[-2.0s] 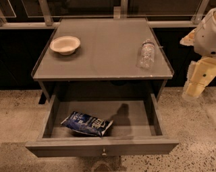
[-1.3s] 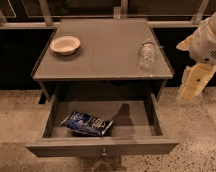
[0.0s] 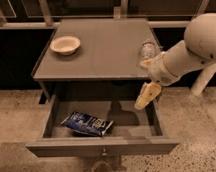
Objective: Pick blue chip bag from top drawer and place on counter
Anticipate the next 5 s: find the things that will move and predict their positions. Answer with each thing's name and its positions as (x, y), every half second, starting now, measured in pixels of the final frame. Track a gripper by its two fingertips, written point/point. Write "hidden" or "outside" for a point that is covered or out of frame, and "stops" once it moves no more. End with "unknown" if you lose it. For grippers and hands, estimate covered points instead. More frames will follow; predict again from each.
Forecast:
robot gripper: (138, 107)/(140, 63) (132, 116)/(136, 75) (123, 120)/(127, 80) (112, 120)/(117, 83) (101, 120)/(106, 85) (98, 123)/(104, 88) (87, 127)/(93, 95) (82, 130)/(87, 98) (78, 132)/(84, 100) (76, 137)/(85, 102) (78, 133)/(86, 99)

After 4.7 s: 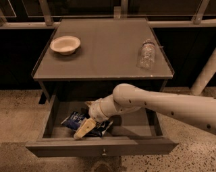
blue chip bag: (87, 124) (87, 124) (87, 124) (87, 124) (87, 124) (87, 123) (88, 121) (88, 120) (88, 120) (94, 114) (98, 112)
robot gripper: (76, 137)/(85, 103) (79, 131)/(87, 97) (80, 130)/(87, 97) (79, 131)/(87, 100) (79, 129)/(85, 102) (79, 124)/(84, 106) (80, 119)/(82, 109) (80, 116)/(81, 112) (79, 116)/(80, 111) (86, 110)/(87, 105) (91, 108)/(91, 102)

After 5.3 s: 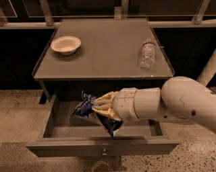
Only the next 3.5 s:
blue chip bag: (100, 112) (104, 102) (113, 79) (113, 57) (108, 44) (107, 45) (105, 45) (105, 45)
robot gripper: (92, 108)/(93, 102) (97, 98)/(98, 92) (103, 75)/(104, 69) (103, 52)/(104, 47) (98, 39)/(99, 34) (97, 39)/(98, 34) (96, 40)/(97, 35) (96, 40)/(97, 35)

